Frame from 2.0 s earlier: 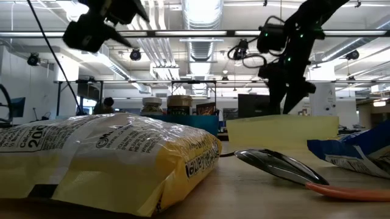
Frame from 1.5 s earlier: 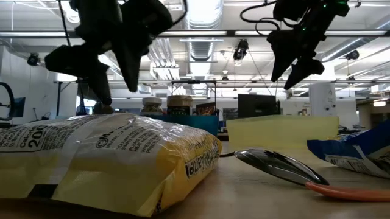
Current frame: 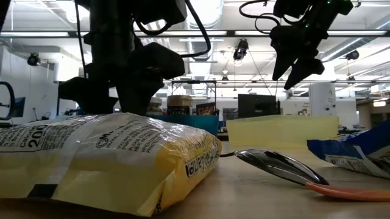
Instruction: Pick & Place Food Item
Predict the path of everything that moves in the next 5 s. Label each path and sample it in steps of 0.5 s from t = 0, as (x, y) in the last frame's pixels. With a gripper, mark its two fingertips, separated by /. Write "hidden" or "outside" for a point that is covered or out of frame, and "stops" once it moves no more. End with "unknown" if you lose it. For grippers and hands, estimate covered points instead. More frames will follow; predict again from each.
small metal spoon: hidden hidden hidden hidden hidden (201, 2) hidden hidden hidden hidden (246, 10)
robot's left gripper: (108, 143)/(135, 140) (113, 154)/(132, 154) (118, 154)/(128, 155) (121, 145)/(122, 145) (173, 50)/(174, 49) outside outside outside outside outside outside
robot's right gripper: (273, 81)/(284, 89) (273, 80)/(284, 89) (274, 79)/(284, 89) (274, 78)/(285, 89) (256, 33)/(261, 54) outside/(232, 2) outside/(207, 3) outside outside outside (231, 3)/(231, 4)

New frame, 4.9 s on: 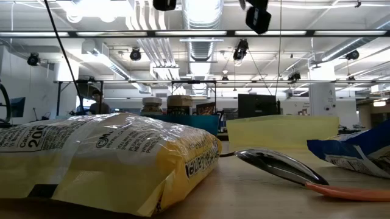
small metal spoon: (241, 1) (260, 55) (268, 104) (268, 120) hidden hidden hidden hidden hidden hidden hidden
robot's left gripper: outside (171, 19)/outside (163, 12)/outside (162, 13)/outside (162, 13)/outside (161, 14)/outside (161, 14)/outside (160, 16)/outside (134, 38)/(144, 20) (121, 33)/(130, 13) (122, 32)/(133, 13)
robot's right gripper: outside (260, 65)/(260, 66) (270, 119)/(270, 119) (278, 138)/(279, 138) (281, 144)/(281, 144) (280, 144)/(282, 144) (274, 138)/(283, 139) (275, 86)/(279, 97) (310, 76)/(301, 93) (317, 110)/(300, 130) (349, 127)/(316, 150)

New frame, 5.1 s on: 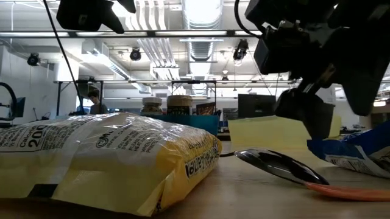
blue snack bag: (363, 152) (363, 152) (363, 152) (369, 148) (360, 130) (319, 95) (257, 50) (239, 38) (235, 27) stops
robot's left gripper: (122, 32)/(133, 13) (121, 33)/(131, 14) (119, 31)/(129, 12) (119, 31)/(129, 12) (119, 31)/(129, 12) (145, 19)/outside (198, 15)/outside (205, 7)/outside (200, 20)/outside (205, 17)/outside (212, 6)/outside
robot's right gripper: (358, 117)/(321, 144) (335, 131)/(305, 158) (351, 139)/(316, 162) (342, 149)/(326, 159) (328, 140)/(328, 140) (286, 62)/(286, 62) (239, 13)/(239, 13) (231, 8)/(231, 8) outside stops

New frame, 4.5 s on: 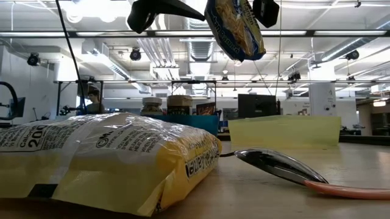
blue snack bag: (235, 26) (235, 27) (235, 28) (214, 32) (146, 46) (112, 69) (120, 84) (118, 111) (118, 120) stops
robot's left gripper: (205, 17)/outside (212, 6)/outside outside outside (148, 11)/(148, 11) (114, 41)/(114, 41) (121, 58)/(121, 58) (112, 104)/(112, 104) (98, 118)/(99, 118) (95, 119)/(113, 114) (106, 101)/(123, 91)
robot's right gripper: outside outside outside outside/(228, 6) outside/(240, 17) outside/(247, 26) outside/(250, 28) outside/(256, 22) stops

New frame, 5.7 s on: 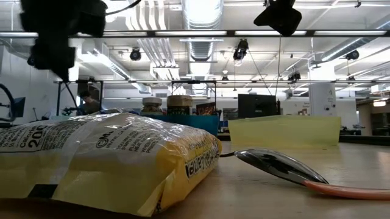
wooden-handled serving spoon: hidden hidden hidden hidden hidden hidden (108, 43) (219, 0) hidden hidden hidden
robot's left gripper: (71, 80)/(72, 63) outside outside outside outside outside (117, 45)/(117, 43) outside outside outside outside
robot's right gripper: outside/(256, 23) outside/(258, 27) outside/(261, 30) outside/(261, 31) outside/(262, 32) outside/(260, 33) outside/(249, 8) outside outside outside outside

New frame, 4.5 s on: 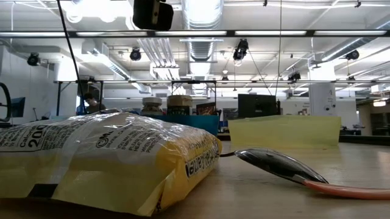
wooden-handled serving spoon: hidden hidden hidden hidden (219, 0) (239, 26) (266, 60) hidden hidden hidden hidden
robot's right gripper: outside outside outside outside (256, 8)/(255, 8) (274, 44)/(273, 45) (289, 72)/(289, 72) (294, 107)/(295, 107) (295, 131)/(295, 131) (296, 135)/(297, 134) (295, 136)/(297, 135)

